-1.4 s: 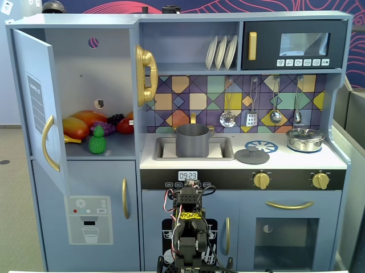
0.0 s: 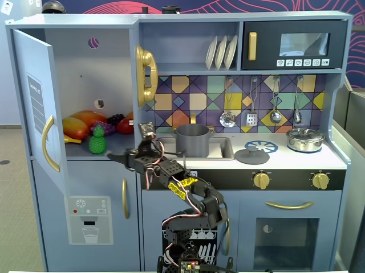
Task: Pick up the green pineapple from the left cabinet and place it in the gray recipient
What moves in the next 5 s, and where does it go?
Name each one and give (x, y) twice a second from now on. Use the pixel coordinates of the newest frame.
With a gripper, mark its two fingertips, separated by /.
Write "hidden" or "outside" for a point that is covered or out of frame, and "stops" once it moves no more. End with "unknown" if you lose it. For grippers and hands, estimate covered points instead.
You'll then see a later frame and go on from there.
green toy pineapple: (98, 140) (98, 140) (98, 140) (98, 140) (99, 140) (96, 131) (133, 119) hidden hidden hidden hidden
black robot gripper: (107, 155)/(121, 153) (96, 151)/(116, 147) (86, 148)/(112, 141) (82, 147)/(109, 139) (88, 145)/(107, 141) (87, 139)/(104, 135) (138, 126)/(156, 123) (177, 125)/(192, 125) (183, 121)/(201, 122) (183, 135)/(198, 136) (186, 172)/(193, 172)

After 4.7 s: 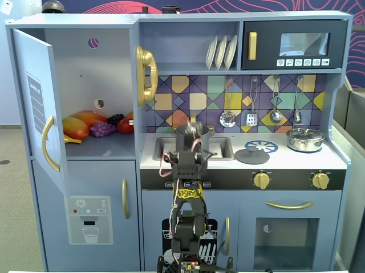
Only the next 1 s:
black robot gripper: (184, 148)/(195, 148) (187, 188)/(191, 188) (187, 192)/(190, 192)

